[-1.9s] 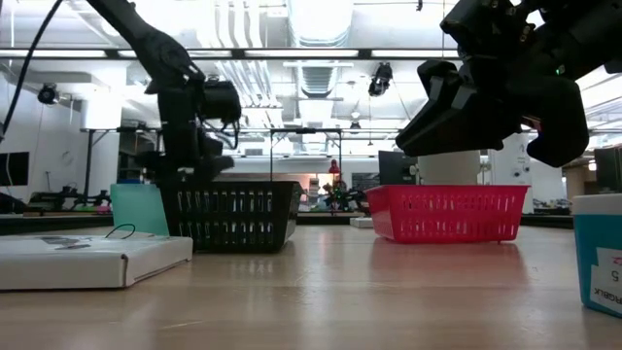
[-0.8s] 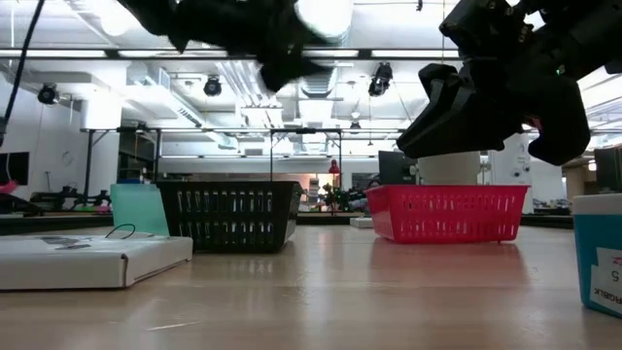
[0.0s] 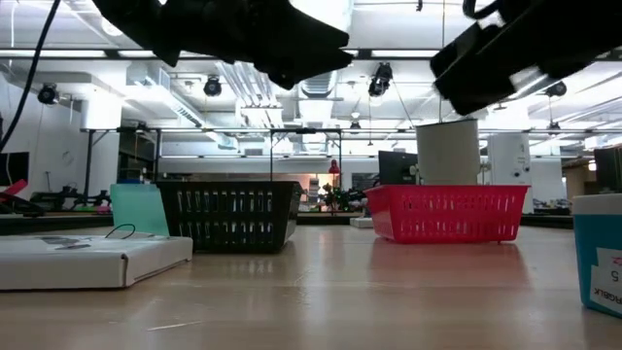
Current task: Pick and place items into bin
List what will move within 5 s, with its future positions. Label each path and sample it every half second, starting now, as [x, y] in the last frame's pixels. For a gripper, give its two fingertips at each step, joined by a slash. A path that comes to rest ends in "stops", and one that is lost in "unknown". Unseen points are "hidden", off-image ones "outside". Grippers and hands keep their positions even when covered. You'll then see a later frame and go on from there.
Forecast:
teal container with white lid: [620, 255] [620, 255] [612, 251] [616, 248] [620, 249] [620, 249] [620, 249] [620, 248] [604, 199] [587, 150] [518, 121]
robot's left gripper: [352, 58]/[346, 42] [345, 68]/[338, 53] [344, 71]/[337, 57] [342, 75]/[335, 61] [342, 75]/[335, 61] [342, 76]/[334, 62] [341, 77]/[334, 63] [339, 83]/[332, 70] [339, 84]/[331, 70] [337, 90]/[329, 78] [336, 92]/[328, 80]
robot's right gripper: [482, 71]/[444, 94] outside/[492, 119] outside/[575, 190] outside/[560, 240] outside/[568, 254] outside/[559, 260] outside/[556, 257] outside/[595, 266] outside/[591, 236] [603, 169]/[552, 165] [523, 133]/[499, 132]

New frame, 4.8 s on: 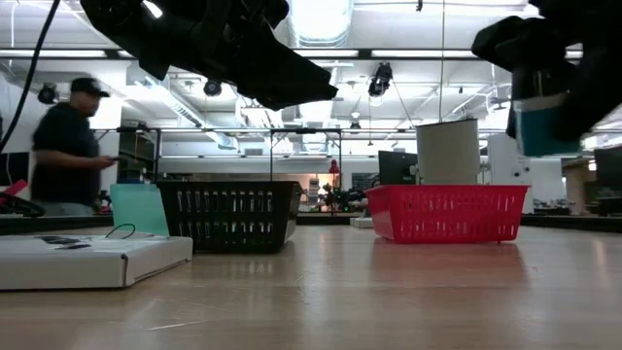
teal container with white lid: [547, 124] [473, 116] [425, 140] [415, 175] [414, 198] [413, 218] stops
robot's left gripper: [336, 92]/[328, 79] [336, 93]/[328, 80] [335, 94]/[327, 82] [336, 94]/[327, 82] [335, 94]/[327, 82] [337, 92]/[328, 79] [337, 102]/[343, 97] [325, 119]/[333, 114] [343, 166]/[353, 161] [345, 178]/[360, 169] [335, 190]/[353, 182]
robot's right gripper: [554, 143]/[521, 141] [476, 128]/[460, 130] [418, 149]/[413, 152] [407, 178]/[412, 181] [406, 199]/[413, 200] [397, 157]/[401, 161] [420, 67]/[412, 73] [441, 93]/[432, 94] stops

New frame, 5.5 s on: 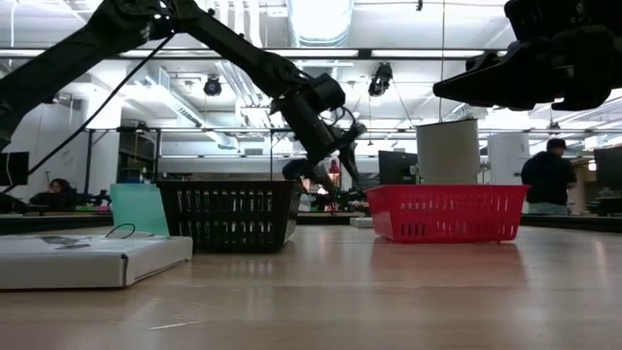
flat white cardboard box: [86, 259] [86, 259] [86, 259] [86, 259] [86, 259] [86, 259] [89, 260] [91, 261] [88, 255] [57, 238] [66, 165]
black plastic basket: [229, 216] [229, 216] [229, 216] [229, 216] [232, 216] [242, 216] [245, 216] [248, 216] [253, 216] stops
robot's left gripper: [340, 192]/[358, 182] [305, 136]/[319, 122] [235, 70]/[227, 40] [122, 159]/[95, 149] [137, 206]/[107, 201] [151, 233]/[124, 232] [140, 254]/[114, 252] [146, 257]/[128, 255] [122, 254]/[122, 254] [92, 243]/[91, 243] [107, 187]/[107, 187]

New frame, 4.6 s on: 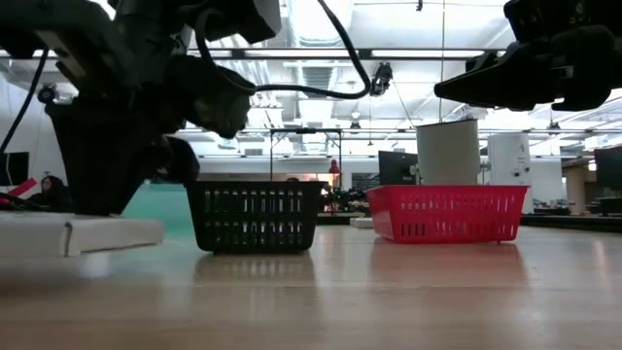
flat white cardboard box: [51, 234] [70, 148] [167, 52] [222, 50] [276, 48] [285, 64] [265, 94] [251, 125] [249, 143] [245, 161] [249, 174]
robot's left gripper: [94, 232]/[94, 232] [113, 168]/[113, 168] [237, 69]/[237, 69] [303, 58]/[303, 58] [311, 46]/[311, 46] [292, 67]/[292, 67] [273, 86]/[273, 86] [259, 115]/[259, 115] [257, 136]/[257, 136] [252, 149]/[252, 149] [249, 159]/[249, 159]

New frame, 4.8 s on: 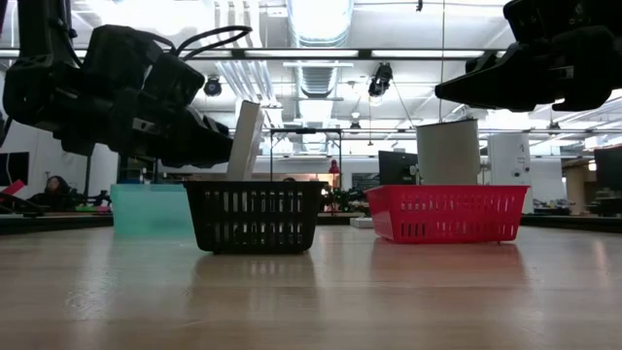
flat white cardboard box: [242, 169] [259, 182] [277, 195] [284, 200] stops
black plastic basket: [255, 216] [261, 216] [268, 217] stops
robot's left gripper: [251, 153]/[251, 153] [248, 163]/[248, 163] [252, 166]/[246, 164] [254, 160]/[248, 157] [247, 148]/[244, 147] [211, 101]/[211, 101] [182, 87]/[182, 87] [178, 68]/[178, 68] [187, 86]/[187, 86] [189, 92]/[189, 92] [191, 97]/[191, 97]
robot's right gripper: [438, 93]/[434, 94] [438, 93]/[433, 94] [438, 93]/[434, 94] [438, 93]/[433, 94] [438, 92]/[433, 92] [438, 93]/[433, 93] [437, 92]/[433, 93] [438, 100]/[433, 102] [383, 54]/[388, 65] [360, 24]/[371, 37] [335, 80]/[348, 89]

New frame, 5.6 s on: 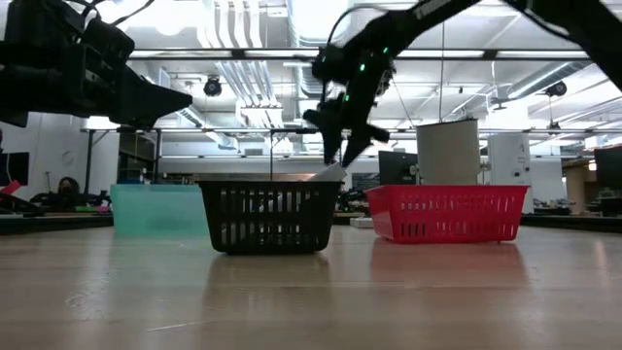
small white box: [368, 223] [368, 223] [368, 223] [368, 223] [368, 223] [368, 223] [368, 223] [367, 223] [366, 223] [360, 205] [358, 175]
robot's left gripper: [192, 101]/[192, 101] [193, 109]/[193, 109] [193, 113]/[193, 113] [193, 119]/[193, 119] stops
robot's right gripper: [327, 163]/[341, 166] [344, 193]/[359, 193] [342, 194]/[357, 195] [345, 203]/[360, 205] [351, 216]/[367, 218] [347, 215]/[362, 218] [342, 222]/[356, 225] [358, 228]/[362, 229] [365, 226]/[365, 226] [353, 208]/[353, 208] [339, 160]/[339, 160]

